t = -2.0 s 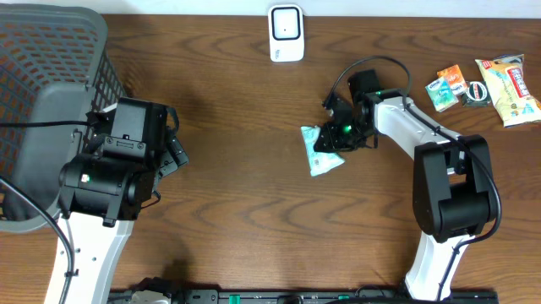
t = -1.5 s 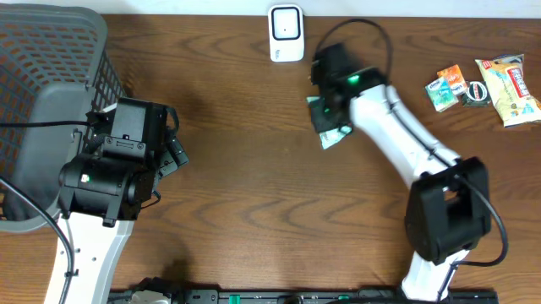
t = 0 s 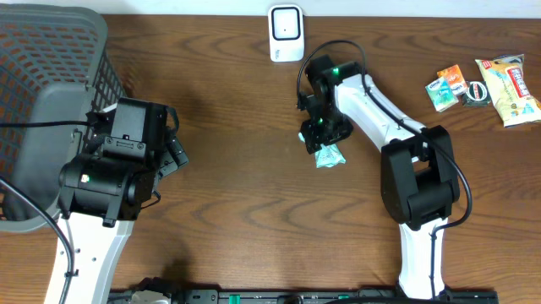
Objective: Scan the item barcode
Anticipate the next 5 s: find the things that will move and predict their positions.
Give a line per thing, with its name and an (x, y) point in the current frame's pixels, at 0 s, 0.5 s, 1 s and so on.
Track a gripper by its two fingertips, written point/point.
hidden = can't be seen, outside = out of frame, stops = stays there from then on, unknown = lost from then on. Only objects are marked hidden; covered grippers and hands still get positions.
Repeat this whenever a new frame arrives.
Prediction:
light teal wipes packet: (323, 148) (311, 144) (309, 134) (306, 121) (293, 50) (287, 30) (310, 26) (347, 22) hidden (452, 91) hidden
small teal tissue pack: (441, 95) (441, 95) (441, 95) (441, 95) (441, 95) (441, 95) (441, 95) (441, 96) (441, 101) (440, 107) hidden
right gripper: (310, 149)/(320, 147) (306, 131)/(315, 133) (299, 104)/(310, 104) (300, 127)/(309, 127) (288, 58)/(297, 55) (282, 36)/(291, 33) (306, 32)/(315, 30) (380, 51)/(389, 49) (434, 87)/(448, 86) (416, 96)/(450, 96) (388, 121)/(442, 121)

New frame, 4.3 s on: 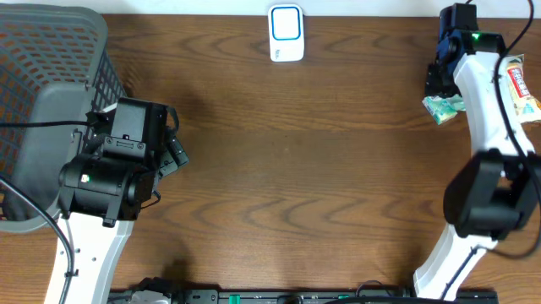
right gripper: (430, 93)/(451, 93) (396, 100)/(448, 100) (376, 154)/(434, 154) (373, 167)/(431, 167) (374, 169)/(431, 169) (374, 171)/(431, 171) (383, 198)/(441, 191) (392, 215)/(451, 209) (397, 210)/(453, 209) (388, 201)/(443, 194) (374, 181)/(427, 171)

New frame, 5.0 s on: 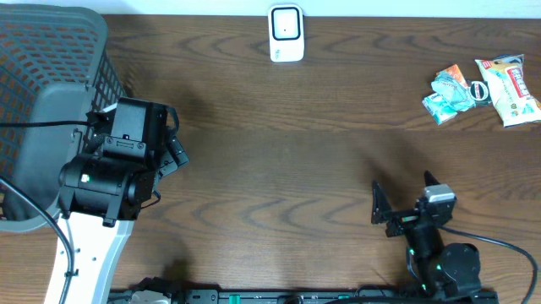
left gripper: (114, 139)/(167, 156) (114, 139)/(167, 156) (114, 139)/(167, 156) (114, 139)/(167, 156) (114, 139)/(167, 156) (117, 146)/(170, 160) (133, 166)/(185, 168) (141, 178)/(194, 174) (139, 178)/(192, 175) (138, 175)/(188, 172) (136, 172)/(184, 170)

